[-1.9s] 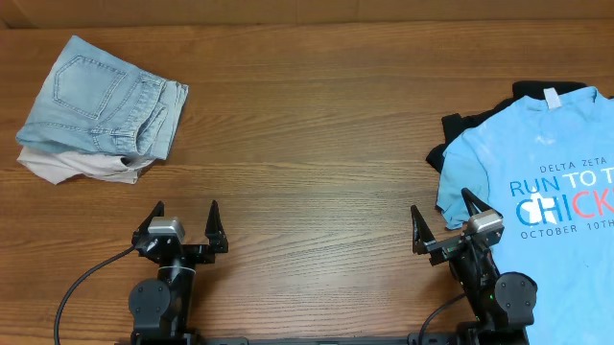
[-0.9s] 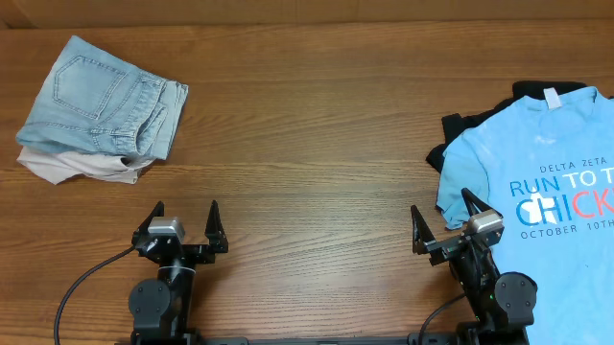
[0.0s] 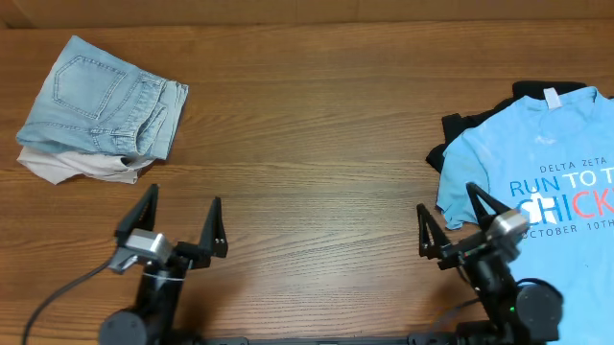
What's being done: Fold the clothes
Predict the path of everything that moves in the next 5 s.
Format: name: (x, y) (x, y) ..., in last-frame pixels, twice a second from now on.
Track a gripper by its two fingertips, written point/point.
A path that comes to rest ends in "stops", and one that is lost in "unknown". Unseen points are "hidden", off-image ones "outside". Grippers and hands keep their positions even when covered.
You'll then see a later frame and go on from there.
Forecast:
light blue printed t-shirt: (555, 216) (555, 216) (555, 216) (555, 216) (555, 216) (555, 216) (555, 216) (555, 216) (564, 200) (459, 185) (385, 201)
robot's left gripper: (159, 185)/(216, 197) (143, 127)/(205, 131) (164, 127)/(218, 121) (170, 127)/(223, 121) (171, 127)/(224, 122) (171, 127)/(224, 122) (170, 122)/(223, 119) (170, 122)/(223, 119) (154, 114)/(212, 114) (49, 78)/(135, 76) (29, 88)/(116, 80)
robot's right gripper: (419, 206)/(467, 184) (426, 146)/(476, 145) (432, 96)/(471, 110) (453, 124)/(482, 140) (466, 138)/(477, 144) (505, 130)/(506, 131) (476, 118)/(501, 133) (480, 137)/(486, 141) (506, 106)/(506, 106) (319, 68)/(320, 68) (206, 202)/(230, 175)

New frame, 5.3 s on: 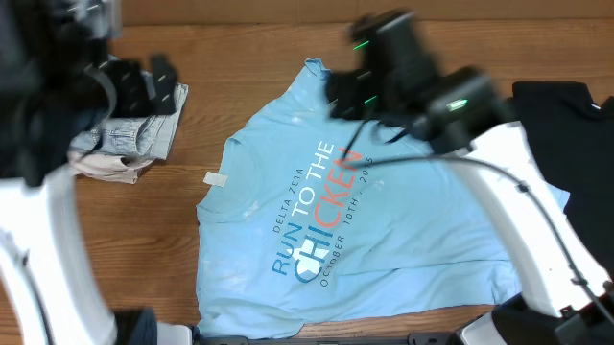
light blue printed t-shirt: (350, 216) (350, 216) (347, 213) (325, 203) (278, 188) (278, 188) (278, 186) (281, 180) (281, 180) (289, 177) (311, 169)
folded light denim jeans: (102, 103) (102, 103) (102, 103) (89, 106) (56, 112) stops
folded pale beige garment: (88, 149) (88, 149) (88, 149) (75, 153) (43, 163) stops
robot's left gripper: (106, 80)/(174, 76) (289, 99)/(290, 99) (295, 113)/(295, 113) (199, 106)/(199, 106) (133, 70)/(133, 70) (168, 59)/(169, 59) (162, 10)/(171, 11) (143, 22)/(169, 23) (185, 107)/(201, 106) (187, 122)/(209, 121) (209, 123)/(223, 123)
robot's right gripper: (317, 97)/(355, 95) (425, 74)/(460, 93) (424, 87)/(461, 107) (423, 95)/(460, 113) (420, 110)/(437, 116) (403, 137)/(406, 138) (392, 109)/(395, 110) (477, 71)/(482, 75) (416, 119)/(418, 120) (433, 103)/(433, 103) (469, 68)/(471, 70)

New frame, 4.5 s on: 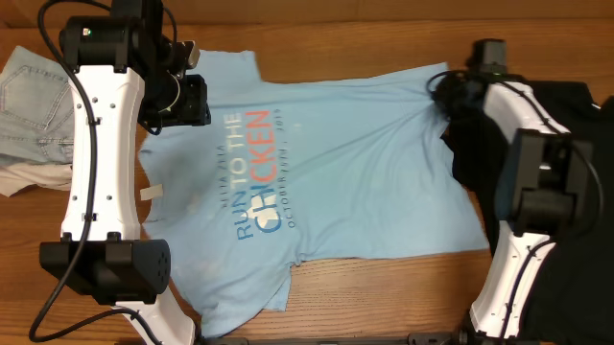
light blue printed t-shirt: (291, 176) (312, 168) (319, 166) (296, 164) (282, 162) stops
robot's left gripper: (187, 122)/(210, 120) (213, 126)/(222, 126) (224, 163)/(225, 163) (177, 151)/(177, 150) (146, 126)/(148, 125) (183, 119)/(188, 118) (205, 125)/(205, 125) (214, 119)/(214, 119) (222, 94)/(222, 94) (200, 41)/(201, 41) (183, 47)/(183, 47)
robot's right gripper: (438, 101)/(438, 102) (467, 64)/(469, 67) (430, 85)/(434, 88) (410, 126)/(417, 128) (411, 152)/(415, 153) (411, 143)/(416, 146) (416, 131)/(429, 137) (419, 125)/(433, 132) (418, 125)/(433, 132) (424, 150)/(430, 153) (424, 217)/(429, 220)

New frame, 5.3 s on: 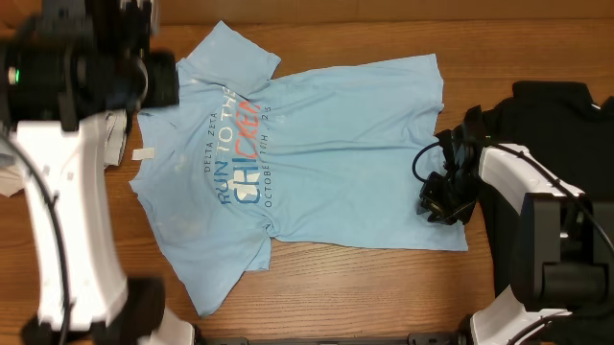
light blue printed t-shirt: (283, 161) (283, 161) (283, 161) (282, 162) (274, 167) stops
robot's left gripper: (164, 84)/(169, 83) (155, 215)/(170, 210) (189, 261)/(197, 257) (174, 258)/(175, 258) (130, 246)/(130, 246) (105, 234)/(125, 216) (110, 211)/(135, 193) (125, 212)/(141, 202) (127, 208)/(134, 204) (127, 211)/(127, 211) (116, 213)/(116, 212)
robot's right gripper: (420, 214)/(429, 219) (420, 201)/(435, 208) (419, 201)/(437, 211) (418, 199)/(437, 209) (416, 201)/(437, 211) (427, 180)/(448, 189) (429, 183)/(452, 193) (429, 184)/(452, 194) (429, 185)/(452, 195) (446, 186)/(471, 201) (432, 192)/(451, 202)

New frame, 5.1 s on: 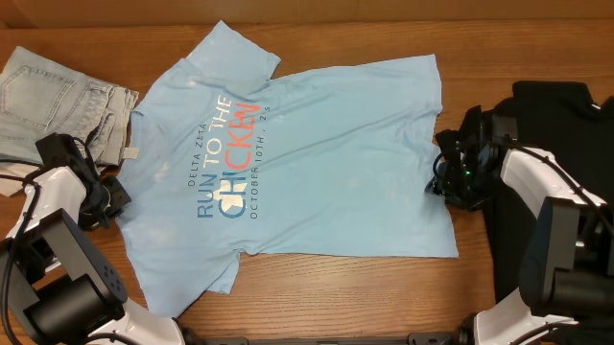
light blue printed t-shirt: (270, 168) (270, 168) (270, 169) (255, 140) (246, 162) (248, 188) (267, 169) (286, 150) stops
robot's left gripper: (116, 213)/(116, 213) (114, 213)/(115, 213) (114, 213)/(114, 213) (81, 173)/(81, 172) outside outside (79, 59)/(79, 59) (152, 87)/(156, 86) (132, 80)/(149, 76) (119, 64)/(144, 56) (105, 142)/(142, 131)
robot's right gripper: (427, 191)/(446, 200) (430, 186)/(447, 194) (433, 196)/(433, 196) (450, 170)/(450, 170) (502, 129)/(502, 129) (540, 146)/(541, 146) (475, 82)/(475, 83) (442, 78)/(442, 79) (441, 82)/(464, 94) (467, 110)/(496, 128) (445, 154)/(475, 171)

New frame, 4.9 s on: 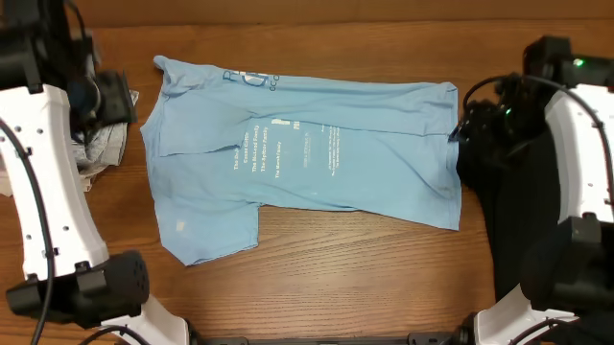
light blue printed t-shirt: (286, 150) (286, 150) (286, 152) (286, 158) (286, 158) (279, 166) (271, 169) (269, 157) (275, 146) (279, 143) (280, 143)
robot's left gripper: (93, 121)/(131, 111) (152, 203)/(188, 191) (167, 227)/(192, 219) (141, 225)/(168, 212) (157, 226)/(164, 223) (131, 231)/(131, 231) (100, 212)/(101, 212) (114, 160)/(114, 160) (115, 114)/(116, 114) (138, 120)/(139, 120) (145, 99)/(145, 99)
robot's right gripper: (451, 139)/(482, 156) (426, 211)/(450, 227) (437, 225)/(437, 225) (443, 245)/(444, 245) (444, 243)/(444, 243) (445, 248)/(445, 248) (441, 249)/(441, 249) (438, 209)/(438, 209) (439, 168)/(439, 168) (440, 155)/(441, 156) (435, 148)/(437, 149)

